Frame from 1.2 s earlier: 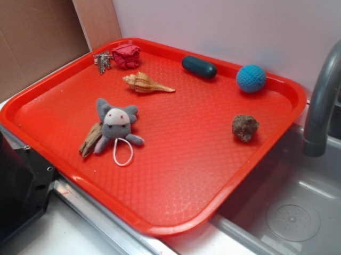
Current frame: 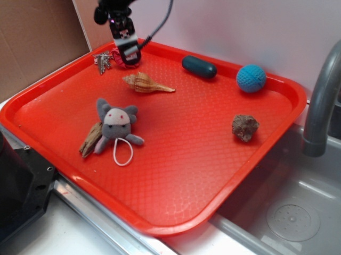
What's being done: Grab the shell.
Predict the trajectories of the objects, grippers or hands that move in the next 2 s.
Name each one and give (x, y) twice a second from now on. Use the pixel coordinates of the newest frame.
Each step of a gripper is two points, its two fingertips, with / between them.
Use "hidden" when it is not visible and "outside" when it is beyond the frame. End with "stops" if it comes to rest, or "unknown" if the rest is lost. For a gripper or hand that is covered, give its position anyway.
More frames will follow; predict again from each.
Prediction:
orange spiral seashell: (145, 83) (145, 83) (136, 73) (105, 39) (65, 1)
robot's right gripper: (124, 37)/(135, 59) (143, 64)/(146, 87) (143, 83)/(144, 102) (108, 42)/(117, 56) outside

